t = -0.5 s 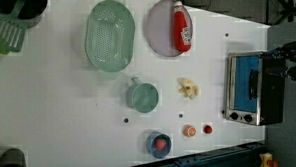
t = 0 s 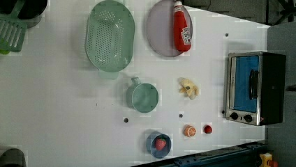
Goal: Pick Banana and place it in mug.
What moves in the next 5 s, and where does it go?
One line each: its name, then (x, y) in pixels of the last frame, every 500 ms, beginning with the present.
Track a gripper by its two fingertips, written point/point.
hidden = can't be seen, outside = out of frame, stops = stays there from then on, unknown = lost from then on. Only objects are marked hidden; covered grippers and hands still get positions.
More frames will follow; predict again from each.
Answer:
peeled yellow toy banana: (189, 88) (189, 88) (189, 88) (189, 88) (189, 88) (190, 87) (200, 88) (217, 89) (257, 89) (241, 97) (191, 109)
black robot gripper: (285, 89)/(295, 107) (248, 89)/(259, 106) (211, 89)/(223, 104) (194, 85)/(205, 99) (185, 84)/(196, 96) (186, 82)/(194, 91) (197, 83)/(206, 93) (213, 85)/(224, 94) (255, 83)/(269, 95) (237, 91)/(251, 103) (188, 103)/(201, 115)

